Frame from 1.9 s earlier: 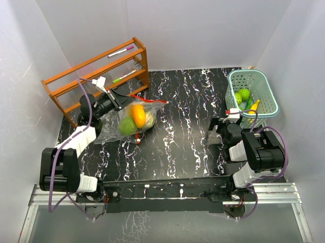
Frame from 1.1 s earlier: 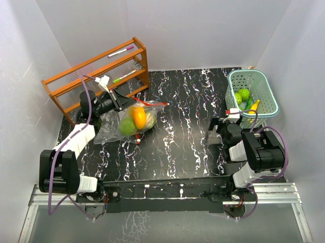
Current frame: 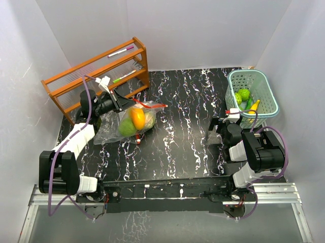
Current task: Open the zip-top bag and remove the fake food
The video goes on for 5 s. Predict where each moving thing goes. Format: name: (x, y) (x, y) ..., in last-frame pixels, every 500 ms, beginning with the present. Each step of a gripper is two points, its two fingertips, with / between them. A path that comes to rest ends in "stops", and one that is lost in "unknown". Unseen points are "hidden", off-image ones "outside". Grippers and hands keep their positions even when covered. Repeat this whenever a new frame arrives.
orange fake mango: (138, 118) (138, 119) (138, 120) (138, 121) (138, 122) (138, 123) (138, 123) (138, 123) (134, 124) (134, 126) (135, 122)
pale green fake cabbage: (147, 120) (147, 120) (147, 121) (147, 121) (147, 122) (147, 122) (147, 122) (147, 123) (146, 123) (146, 123) (146, 126)
robot's left gripper: (136, 102)/(136, 102) (136, 101)/(136, 101) (136, 101)/(136, 101) (137, 104)/(137, 104) (138, 109)/(138, 108) stops
robot's right gripper: (212, 118)/(229, 119) (212, 118)/(229, 119) (212, 118)/(229, 119) (211, 115)/(228, 115) (182, 102)/(194, 97) (157, 114)/(168, 108) (153, 111)/(156, 110) (144, 110)/(146, 109) (135, 116)/(143, 110) (135, 118)/(144, 110) (138, 117)/(143, 114)

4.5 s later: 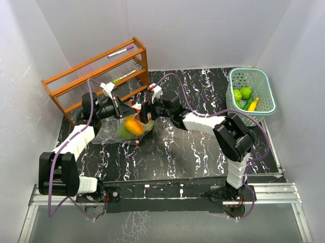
clear zip-top bag with red zipper: (136, 123) (138, 121) (141, 120) (146, 119) (151, 115) (156, 111) (158, 111) (160, 110) (163, 109) stops
orange fake mango: (134, 126) (135, 122) (136, 118) (140, 112) (144, 109) (154, 106) (159, 103) (164, 100) (172, 94) hidden hidden
green fake cabbage: (126, 130) (130, 122) (134, 115) (140, 109) (147, 106) (153, 103) stops
pale green fake cabbage: (146, 124) (146, 127) (146, 130) (147, 129) (149, 127) (151, 122) (153, 121) (154, 120) stops
small yellow fake fruit: hidden hidden hidden hidden (158, 116) hidden hidden hidden (168, 112) stops
robot's left gripper: (137, 111)/(137, 111) (137, 110)/(137, 110) (137, 103)/(137, 103) (145, 97)/(148, 95) (135, 100)/(136, 100) (144, 104)/(144, 103) (148, 104)/(148, 104) (151, 108)/(151, 108) (152, 108)/(152, 108) (152, 105)/(152, 105) (152, 100)/(154, 100)
robot's right gripper: (135, 118)/(145, 111) (139, 117)/(143, 114) (144, 122)/(145, 121) (143, 118)/(144, 118) (148, 114)/(157, 110) (151, 108)/(165, 106) (150, 106)/(163, 105) (155, 102)/(163, 102) (187, 78)/(197, 79) (245, 72)/(256, 78) (238, 79)/(255, 87)

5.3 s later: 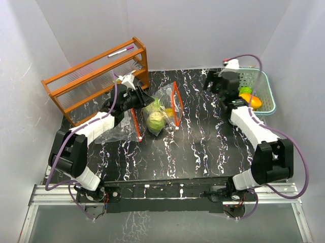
clear zip-top bag with red zipper: (163, 108) (163, 108) (162, 108) (162, 108) (161, 109) (160, 110) (157, 116) (155, 121) (163, 120) (172, 117) (176, 116)
green fake cabbage: (153, 105) (153, 105) (153, 105) (153, 105) (153, 105) (153, 106) (152, 108) (152, 110) (161, 111) (172, 111) (178, 110)
pale green fake cabbage: (156, 121) (156, 121) (156, 121) (156, 121) (155, 121) (155, 122) (152, 126) (150, 130) (159, 124) (170, 118) (174, 116)
small yellow fake fruit: (169, 112) (169, 112) (168, 112) (167, 113) (166, 114) (165, 115) (162, 120) (159, 125) hidden (181, 122) (184, 122)
robot's left gripper: (151, 100)/(154, 99) (150, 107)/(151, 106) (149, 110)/(150, 110) (149, 111)/(150, 111) (149, 114)/(150, 113) (149, 113)/(150, 113) (150, 116)/(150, 116) (150, 116)/(150, 116) (151, 117)/(151, 117) (151, 118)/(151, 118) (163, 118)/(169, 117)
robot's right gripper: (206, 80)/(221, 82) (180, 94)/(181, 93) (172, 100)/(174, 100) (165, 106)/(167, 106) (162, 112)/(163, 111) (159, 113)/(165, 112) (150, 125)/(160, 120) (146, 128)/(155, 123) (156, 122)/(160, 120) (175, 111)/(182, 109) (175, 112)/(182, 110)

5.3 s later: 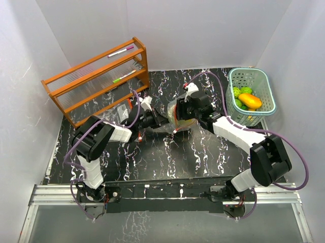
clear zip-top bag with red zipper: (179, 115) (182, 117) (183, 121) (185, 123) (187, 125) (188, 124) stops
pale green fake cabbage: (177, 115) (179, 117) (181, 119) (182, 123) (184, 127) (184, 127) (185, 127) (184, 126) (183, 128) stops
small yellow fake fruit: (186, 121) (188, 123) (189, 125) (191, 125) (193, 126) (194, 123) (196, 121) (196, 118) (193, 118) (192, 120) hidden
robot's left gripper: (170, 121)/(170, 121) (172, 122)/(173, 122) (171, 122)/(171, 121) (172, 119)/(172, 119) (172, 119)/(172, 119) (173, 118)/(173, 118) (182, 114)/(182, 114) (182, 118)/(182, 118) (176, 121)/(176, 121) stops
robot's right gripper: (173, 113)/(180, 112) (173, 115)/(186, 113) (175, 113)/(187, 111) (179, 122)/(190, 120) (183, 126)/(193, 124) (187, 128)/(197, 126) (195, 121)/(201, 121) (195, 123)/(196, 124) (186, 121)/(195, 122) (181, 124)/(191, 125) (188, 124)/(191, 125)

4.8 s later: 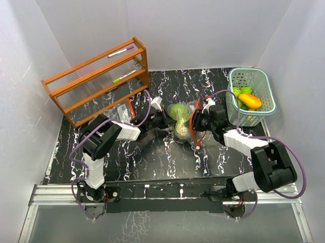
clear zip-top bag with red zipper: (186, 122) (193, 123) (198, 124) (203, 124) (198, 120) (185, 111) (181, 111) (179, 113) (179, 114) (177, 114) (175, 115)
green fake cabbage: (178, 112) (185, 113) (192, 114) (199, 115) (200, 115) (198, 115) (223, 90) (239, 95) (244, 101) stops
pale green fake cabbage: (182, 130) (190, 129) (196, 128) (202, 128) (195, 119) (179, 105) (171, 105) (168, 107) stops
small yellow fake fruit: hidden hidden hidden (213, 130) (201, 124) (180, 115) (173, 117) (172, 119) (171, 119) stops
robot's left gripper: (177, 122)/(177, 122) (177, 123)/(177, 123) (177, 123)/(178, 122) (187, 131)/(196, 130) (196, 128)/(196, 128) (170, 111)/(170, 111) (166, 114)/(166, 114) (164, 120)/(164, 120) stops
robot's right gripper: (185, 124)/(188, 125) (193, 124)/(197, 124) (203, 117)/(207, 117) (209, 117)/(213, 117) (207, 117)/(212, 117) (198, 112)/(203, 112) (222, 82)/(227, 82) (246, 83)/(265, 90) (212, 94)/(216, 94) (182, 114)/(183, 114) (176, 119)/(183, 117)

